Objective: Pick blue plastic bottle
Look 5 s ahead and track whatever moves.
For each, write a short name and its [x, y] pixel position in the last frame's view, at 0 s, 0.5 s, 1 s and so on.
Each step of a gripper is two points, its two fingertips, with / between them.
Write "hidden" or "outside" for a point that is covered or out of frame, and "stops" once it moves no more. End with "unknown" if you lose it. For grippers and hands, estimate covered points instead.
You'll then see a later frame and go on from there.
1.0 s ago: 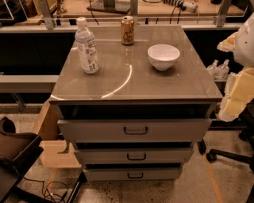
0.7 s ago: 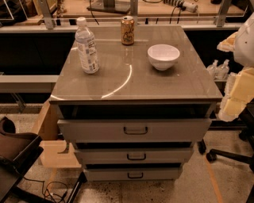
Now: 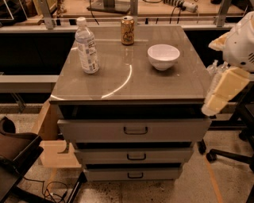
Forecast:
robot gripper: [206, 113]/[210, 46] [175, 102]/[193, 50] [152, 81]/[178, 41] [139, 67]/[172, 30] [136, 61]/[171, 25] [121, 60]/[156, 27] [107, 59]/[140, 29] [97, 54]/[131, 28] [88, 50]/[126, 25] [80, 46]/[121, 23] [76, 43]/[117, 22]

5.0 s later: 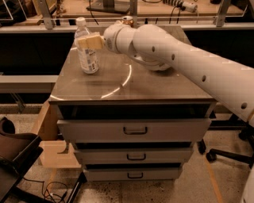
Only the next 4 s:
clear plastic water bottle: [87, 48] [87, 48] [87, 48] [87, 48] [86, 48] [87, 46] [91, 42] [102, 29] [112, 15]
robot gripper: [76, 43]/[117, 22] [68, 42]/[109, 22] [62, 40]/[96, 22] [67, 34]/[83, 25] [69, 33]/[81, 26] [71, 31]/[82, 25] [75, 27]/[87, 20] [88, 14]/[99, 10] [100, 1]/[112, 0]

